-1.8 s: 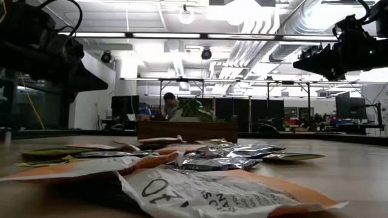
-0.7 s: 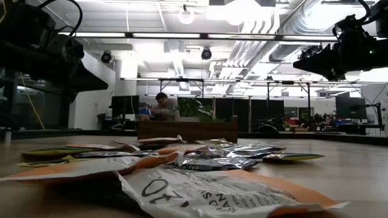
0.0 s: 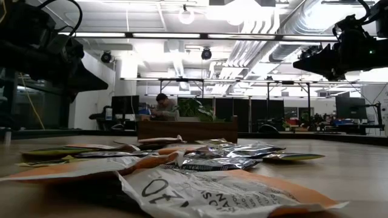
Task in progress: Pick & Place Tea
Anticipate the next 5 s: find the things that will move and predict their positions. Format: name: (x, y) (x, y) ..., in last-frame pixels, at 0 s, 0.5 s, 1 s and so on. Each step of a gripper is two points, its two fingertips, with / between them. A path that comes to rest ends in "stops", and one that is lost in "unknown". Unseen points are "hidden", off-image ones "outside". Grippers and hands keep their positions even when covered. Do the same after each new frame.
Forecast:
robot's left gripper: (105, 82)/(105, 82) (105, 74)/(105, 74) (108, 43)/(108, 43) (127, 63)/(127, 63) (134, 67)/(134, 67) (124, 47)/(124, 47) (123, 47)/(123, 47) (123, 49)/(123, 49) (122, 50)/(122, 50) (128, 57)/(128, 57) (128, 57)/(128, 57)
robot's right gripper: (292, 66)/(292, 66) (292, 66)/(292, 66) (292, 66)/(292, 66) (292, 66)/(292, 66) (292, 66)/(292, 66) (292, 66)/(292, 66) (292, 67)/(292, 67) (292, 66)/(292, 67) (291, 70)/(291, 70) (271, 80)/(271, 80) (242, 95)/(242, 96)

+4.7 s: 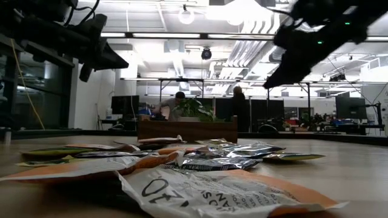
robot's left gripper: (128, 57)/(128, 57) (125, 63)/(125, 63) (104, 48)/(104, 48) (109, 53)/(109, 53) stops
robot's right gripper: (260, 88)/(260, 88) (236, 99)/(236, 99) (234, 100)/(234, 100) (237, 99)/(237, 100) (236, 110)/(235, 110) (224, 122)/(224, 122) (220, 130)/(216, 130) (211, 138)/(205, 138) (216, 141)/(209, 141) (216, 147)/(210, 146) (212, 155)/(208, 154)

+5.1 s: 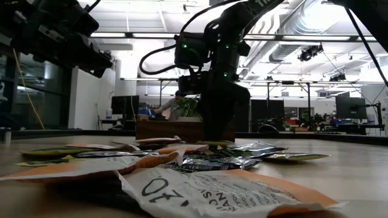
yellow-green tea packet: (215, 144) (213, 141) (210, 137) (203, 124) (205, 112) (217, 104) (224, 102) (222, 107) (220, 113) (218, 117) (218, 121)
robot's right gripper: (212, 155)/(208, 154) (211, 156)/(211, 156) (207, 138)/(207, 138) (201, 116)/(201, 116) (206, 97)/(207, 97) (216, 94)/(216, 94) (229, 92)/(229, 92) (223, 96)/(223, 96) (215, 104)/(215, 104) (219, 108)/(219, 108) (218, 112)/(218, 112)

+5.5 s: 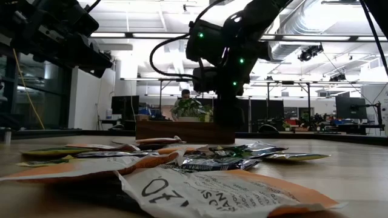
orange and white tea packet: (159, 140) (159, 140) (159, 140) (159, 140) (159, 140) (159, 140) (158, 140) (156, 140) (155, 140) (153, 139) (163, 123)
robot's right gripper: (218, 112)/(218, 104) (219, 99)/(220, 91) (233, 108)/(231, 103) (190, 118)/(198, 121) (181, 129)/(191, 137) (182, 133)/(193, 141) (170, 135)/(181, 144) (166, 132)/(176, 142) (167, 133)/(175, 140) (171, 137)/(171, 137) (170, 129)/(170, 129)

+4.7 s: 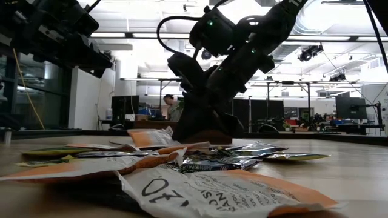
orange and white tea packet: (153, 138) (169, 114) (185, 89) (187, 90) (185, 98) (186, 111) (189, 121) (186, 124) stops
robot's right gripper: (171, 137)/(171, 137) (174, 119)/(174, 119) (196, 78)/(196, 78) (202, 87)/(202, 87) (190, 88)/(190, 88) (190, 98)/(190, 98) (194, 107)/(194, 107) (194, 109)/(194, 106) (193, 99)/(193, 93) (193, 98)/(194, 97) (194, 127)/(197, 127)

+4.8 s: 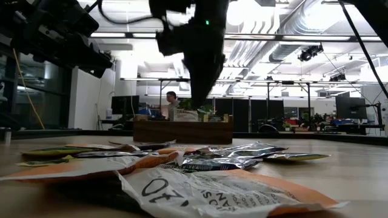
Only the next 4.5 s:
robot's right gripper: (195, 108)/(197, 109) (195, 136)/(198, 137) (194, 137)/(198, 139) (192, 137)/(200, 140) (193, 139)/(200, 141) (191, 147)/(198, 148) (189, 150)/(197, 151) (192, 151)/(195, 151) (193, 151)/(193, 151) (201, 140)/(201, 140)

